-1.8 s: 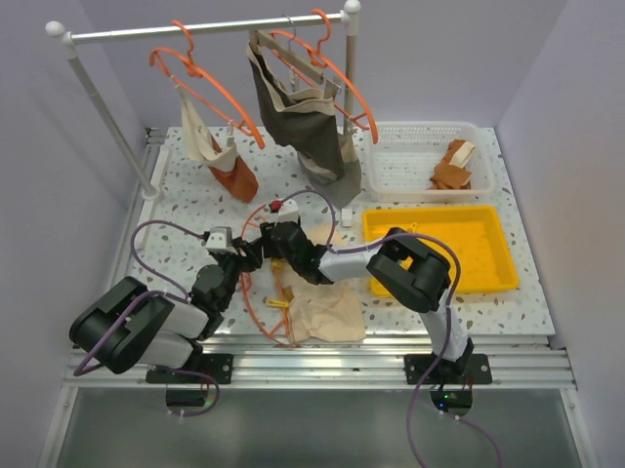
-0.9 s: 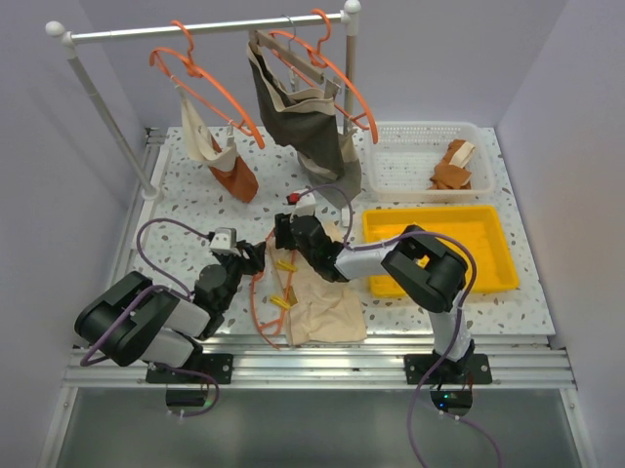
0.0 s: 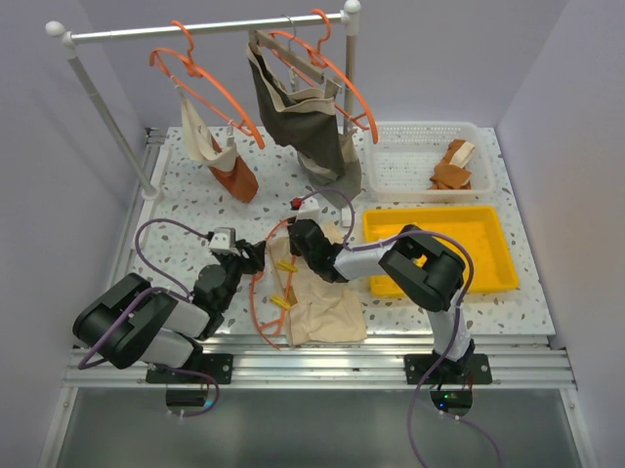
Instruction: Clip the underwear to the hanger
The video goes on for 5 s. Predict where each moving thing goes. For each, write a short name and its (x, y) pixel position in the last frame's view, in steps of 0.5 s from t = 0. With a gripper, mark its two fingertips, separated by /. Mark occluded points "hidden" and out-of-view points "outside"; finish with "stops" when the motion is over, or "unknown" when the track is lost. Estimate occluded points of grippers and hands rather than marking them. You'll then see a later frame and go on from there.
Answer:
orange plastic hanger: (270, 281) (274, 279) (283, 280) (274, 282) (272, 284) (273, 285) (273, 284) (273, 283) (273, 282) (274, 279) (276, 276)
beige underwear: (321, 287) (322, 286) (326, 281) (328, 282) (331, 283) (332, 283) (332, 284) (332, 283) (331, 282) (335, 283) (340, 284)
yellow clothespin: (280, 302) (286, 303) (302, 303) (295, 303) (294, 305) (295, 307) (295, 308) (295, 307) (294, 306) (295, 301) (296, 297)
robot's right gripper: (292, 235)/(298, 234) (293, 237)/(296, 237) (289, 234)/(291, 234) (272, 231)/(274, 230) (267, 245)/(274, 242) (269, 242)/(285, 235) (287, 228)/(305, 223) (291, 241)/(308, 236) (300, 235)/(301, 235) (322, 228)/(322, 228) (337, 230)/(338, 230)

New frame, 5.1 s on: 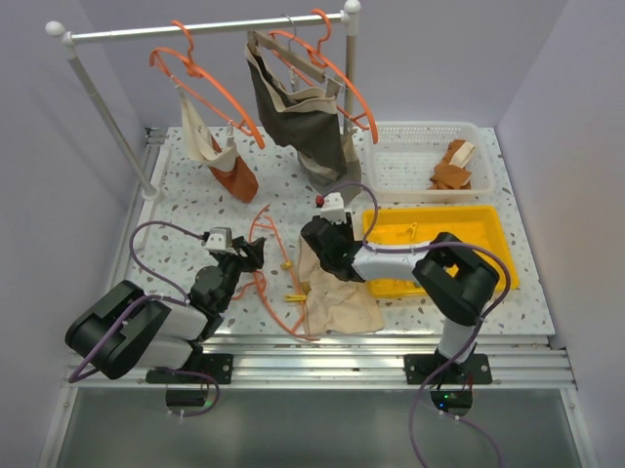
yellow clothespin: (287, 265) (287, 265) (286, 265) (283, 263) (279, 261) (276, 259) (277, 259) (282, 257) (287, 254) (289, 251) (291, 248)
robot's left gripper: (243, 235)/(262, 236) (243, 233)/(261, 234) (242, 232)/(261, 233) (243, 233)/(261, 234) (247, 244)/(265, 246) (246, 238)/(264, 240) (245, 233)/(263, 234) (249, 234)/(266, 236) (254, 238)/(271, 242) stops
robot's right gripper: (330, 231)/(345, 229) (293, 254)/(308, 247) (287, 272)/(295, 267) (282, 268)/(290, 263) (278, 262)/(286, 258) (274, 258)/(283, 253) (276, 260)/(284, 255) (280, 253)/(287, 249) (281, 247)/(289, 245) (281, 233)/(289, 231) (278, 233)/(284, 231)

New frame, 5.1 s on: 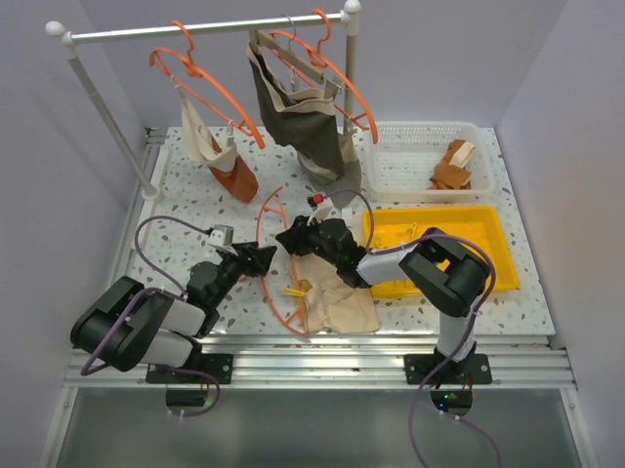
orange plastic hanger: (277, 264) (279, 266) (280, 267) (280, 270) (281, 270) (282, 272) (283, 274) (283, 276) (284, 277) (286, 279) (288, 282)
yellow clothespin: (294, 292) (294, 295) (294, 298) (296, 302) (297, 304) (299, 305) (300, 307) (301, 307) (303, 306) (306, 307) (309, 308)
robot's left gripper: (258, 242)/(275, 245) (262, 241)/(280, 246) (270, 249)/(285, 253) (272, 250)/(285, 253) (277, 240)/(288, 242) (282, 234)/(291, 237) (281, 236)/(287, 237) (280, 239)/(286, 240) (282, 242)/(287, 243) stops
robot's right gripper: (278, 235)/(285, 234) (279, 231)/(285, 229) (281, 235)/(286, 233) (279, 236)/(284, 234) (277, 237)/(282, 235) (276, 238)/(281, 236) (277, 239)/(281, 237) (276, 243)/(281, 240) (280, 240)/(289, 235) (284, 241)/(294, 235) (287, 241)/(297, 235)

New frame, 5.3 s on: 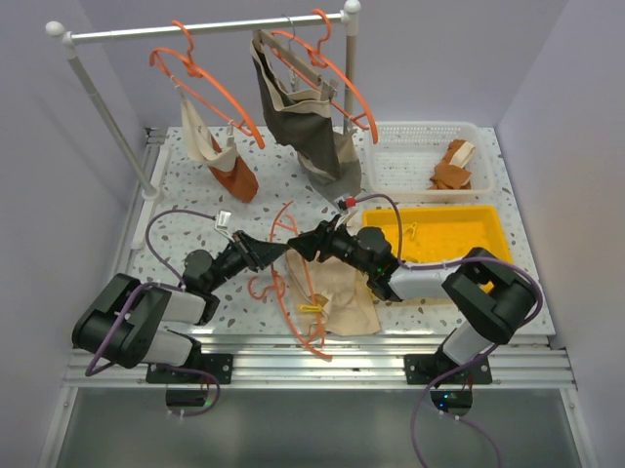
orange plastic hanger: (289, 283) (292, 287) (294, 287) (296, 289) (296, 292) (296, 294) (294, 294) stops
yellow clothespin: (292, 248) (291, 250) (291, 251) (291, 254) (290, 257) stops
yellow clothespin: (311, 308) (319, 306) (325, 306) (326, 308) (327, 309) (327, 310) (326, 309) (324, 310) stops
robot's left gripper: (285, 245)/(288, 246) (285, 247)/(288, 247) (286, 247)/(289, 247) (287, 251)/(290, 251) (286, 255)/(289, 255) stops
robot's right gripper: (288, 241)/(297, 237) (288, 243)/(293, 241) (290, 244)/(295, 242) (286, 243)/(296, 238) (302, 238)/(317, 233) (312, 245)/(325, 241) (308, 263)/(318, 258) (310, 275)/(319, 270) (295, 287)/(303, 280) (297, 284)/(306, 277) (300, 280)/(310, 274)

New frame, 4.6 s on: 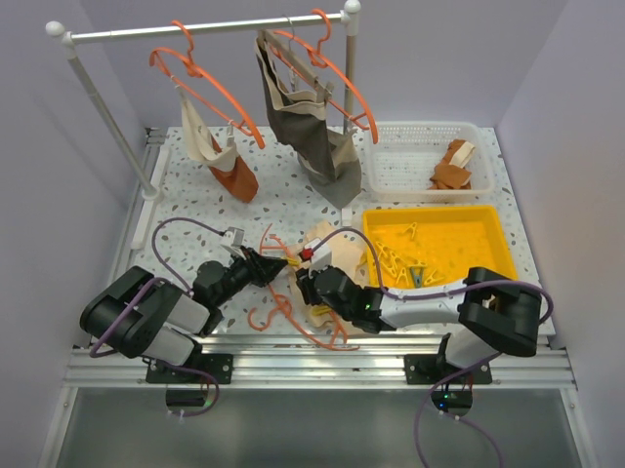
yellow clothespin: (321, 310) (320, 310) (318, 309) (317, 308) (315, 310) (307, 312) (298, 315) (298, 314) (298, 313) (301, 306) (301, 306)
robot's right gripper: (297, 282)/(307, 275) (302, 283)/(310, 277) (305, 281)/(307, 280) (305, 279)/(306, 278) (303, 283)/(304, 282) (301, 286)/(302, 285) (285, 293)/(298, 285) (305, 262)/(321, 255) (315, 263)/(321, 260) (333, 255)/(333, 255) (321, 258)/(336, 252)

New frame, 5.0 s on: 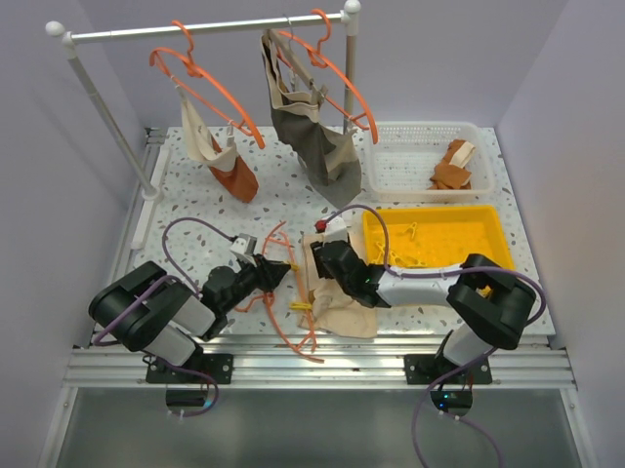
orange plastic hanger: (284, 292) (284, 292) (284, 292) (283, 295) (282, 299) (281, 301) (281, 301) (282, 302) (284, 305) stops
yellow clothespin: (301, 306) (301, 306) (301, 305) (300, 308) (300, 314) (300, 316) (300, 317) (300, 318) (302, 319) stops
robot's right gripper: (319, 257)/(334, 251) (310, 265)/(323, 259) (310, 259)/(311, 259) (307, 262)/(308, 262) (306, 268)/(307, 268) (306, 274)/(307, 274) (310, 272)/(310, 272) (310, 275)/(311, 274) (310, 275)/(310, 275) (315, 278)/(316, 278) (320, 284)/(321, 284)

